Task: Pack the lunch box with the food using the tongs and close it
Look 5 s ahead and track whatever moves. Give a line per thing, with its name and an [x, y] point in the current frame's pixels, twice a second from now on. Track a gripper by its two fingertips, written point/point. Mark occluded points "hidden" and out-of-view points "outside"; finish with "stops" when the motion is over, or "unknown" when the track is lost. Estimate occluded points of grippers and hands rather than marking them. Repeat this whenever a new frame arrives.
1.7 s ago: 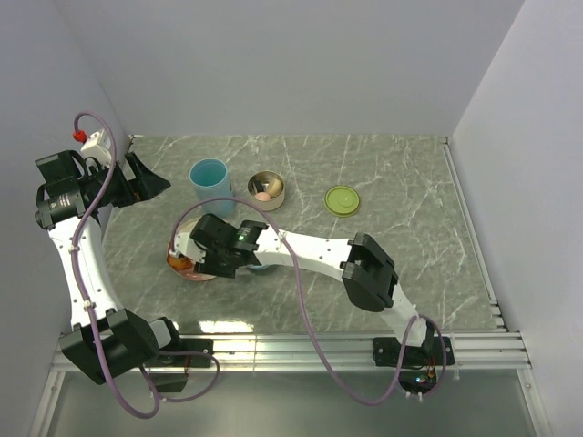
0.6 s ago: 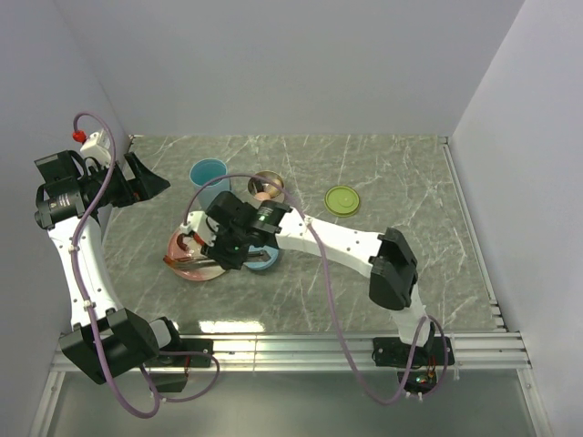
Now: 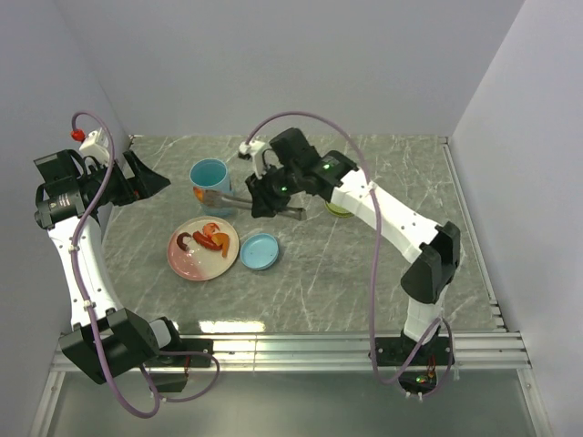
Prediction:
metal tongs: [252, 205] [253, 195] [254, 185] [252, 189] [245, 216] [240, 235] [239, 238] [248, 221] [253, 228] stops
orange-brown chicken wing: [200, 194] [203, 187] [206, 180] [209, 176] hidden hidden hidden hidden hidden hidden hidden
robot's right gripper: [252, 215]/[256, 210] [258, 196]/[262, 192] [251, 188]/[256, 185] [248, 188]/[257, 183] [256, 213]/[262, 206] [237, 245]/[243, 235] [239, 249]/[246, 237] [249, 232]/[256, 220] [253, 241]/[260, 229] stops

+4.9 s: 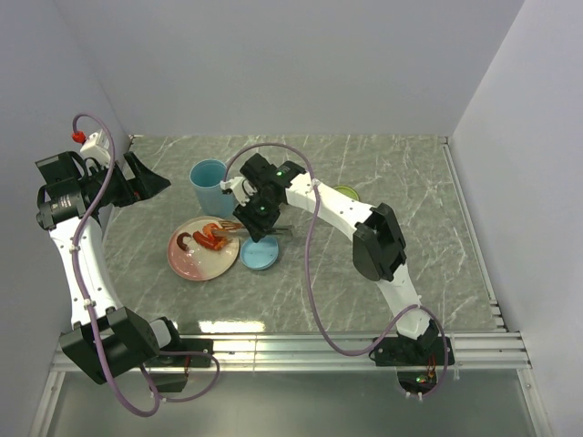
metal tongs: [255, 230] [252, 226] [250, 222] [263, 227] [267, 232] [264, 236] [261, 232] [257, 209] [255, 165] [251, 171] [249, 195]
orange chicken drumstick: [222, 242] [226, 243] [229, 244] [230, 244] [229, 244] [229, 243] [226, 243] [214, 207] [211, 149] [211, 166] hidden
robot's right gripper: [255, 241]/[262, 232] [255, 236]/[260, 229] [252, 233]/[258, 224] [266, 238]/[273, 226] [266, 242]/[272, 228] [266, 248]/[271, 235] [263, 242]/[266, 232] [255, 230]/[259, 219] [250, 170]/[258, 161] [247, 178]/[258, 165] [245, 210]/[252, 199]

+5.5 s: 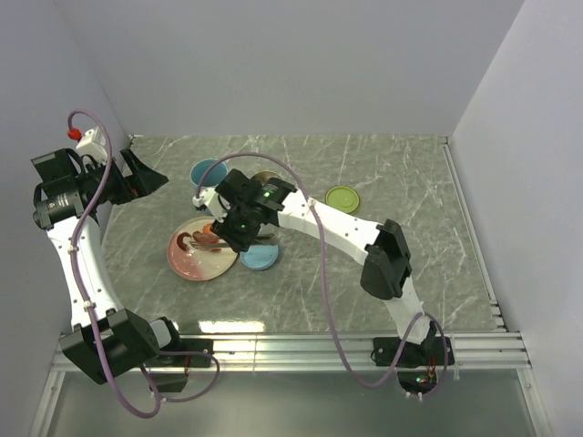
metal tongs: [233, 241] [231, 240] [230, 242] [231, 245] [234, 224] [238, 177] [233, 178] [233, 181] [236, 186] [241, 205] [252, 243]
red sausage: [206, 241] [206, 241] [205, 244] [203, 247] [201, 221] [194, 157] [196, 154] hidden hidden hidden hidden
robot's right gripper: [235, 250]/[240, 240] [235, 251]/[241, 241] [232, 252]/[237, 242] [236, 258]/[241, 248] [240, 242]/[245, 235] [238, 176]/[243, 169] [232, 186]/[238, 180] [233, 191]/[239, 185] [233, 194]/[242, 185] [235, 217]/[242, 207] [251, 252]/[258, 244]

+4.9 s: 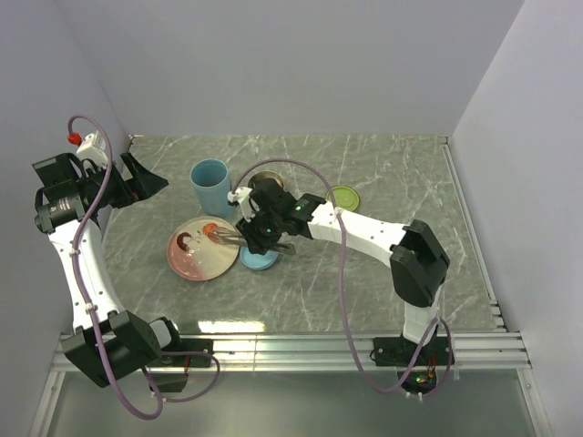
metal tongs: [252, 242] [249, 245] [247, 239] [245, 217] [249, 196] [248, 197] [232, 231] [225, 257] [222, 258] [219, 255] [219, 243]
orange-red shrimp: [211, 231] [210, 231] [202, 219] [193, 189] [206, 166] hidden hidden hidden hidden hidden hidden
dark red octopus tentacle: [184, 241] [184, 241] [184, 241] [184, 241] [184, 241] [184, 241] [184, 241] [184, 241] [184, 241] [182, 241] [177, 229]
robot's right gripper: [251, 251]/[257, 243] [250, 257]/[257, 248] [255, 251]/[255, 251] [244, 216]/[244, 215] [251, 203]/[252, 202] [246, 203]/[253, 197] [232, 237]/[239, 227] [225, 270]/[233, 259] [220, 269]/[229, 259] [218, 266]/[224, 259] [220, 258]/[224, 253]

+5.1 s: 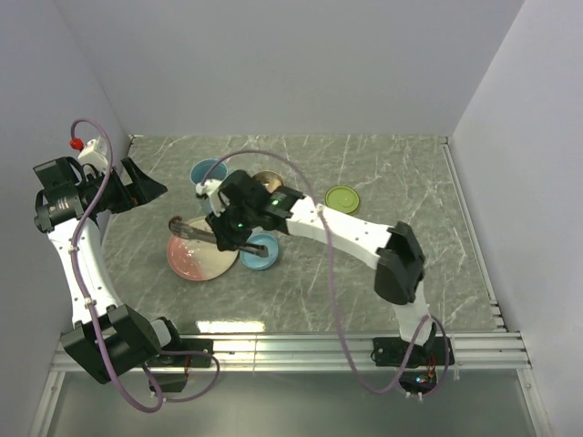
metal tongs: [219, 239] [245, 191] [245, 181] [252, 179] [297, 170] [377, 188] [416, 203] [414, 212] [411, 216] [409, 219] [405, 224]
dark red octopus tentacle: [176, 225] [203, 166] [209, 157] hidden hidden hidden hidden hidden hidden hidden hidden
robot's left gripper: [141, 196]/[165, 187] [143, 195]/[166, 187] [143, 195]/[166, 187] [143, 195]/[166, 187] [141, 197]/[167, 191] [140, 205]/[167, 202] [147, 209]/[172, 206] stops
robot's right gripper: [220, 247]/[224, 242] [251, 195]/[256, 191] [243, 192]/[248, 188] [241, 193]/[251, 186] [293, 169]/[304, 160] [382, 185]/[394, 182] [410, 214]/[421, 213] [405, 219]/[417, 218] [403, 224]/[418, 222] [402, 228]/[420, 226] [400, 230]/[421, 227]

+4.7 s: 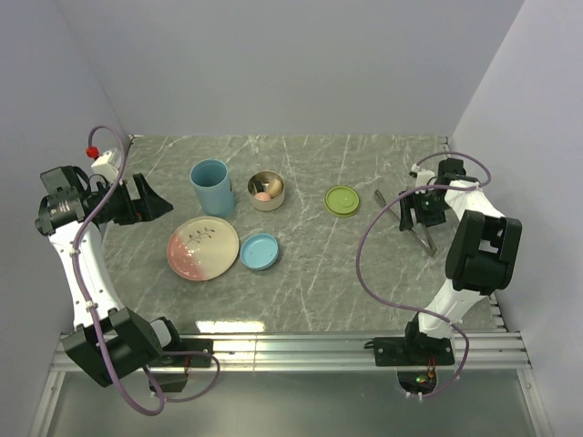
round green lid: [343, 200] [343, 200] [343, 200] [343, 200] [343, 200] [340, 202] [339, 193] [332, 194] [323, 208] [302, 213] [288, 224]
robot's left gripper: [147, 209]/[172, 206] [147, 207]/[172, 204] [147, 207]/[172, 204] [148, 206]/[172, 203] [148, 206]/[172, 203] [147, 204]/[171, 202] [145, 189]/[171, 196] [198, 182]/[217, 212] [221, 194]/[234, 226] [249, 194]/[259, 224] [273, 208]/[278, 238]
robot's right gripper: [401, 229]/[421, 226] [400, 230]/[421, 227] [380, 199]/[395, 196] [360, 195]/[370, 193] [354, 193]/[363, 191] [353, 197]/[354, 197] [352, 189]/[352, 189] [341, 186]/[341, 186] [331, 196]/[331, 196] [313, 203]/[313, 203] [299, 215]/[299, 215]

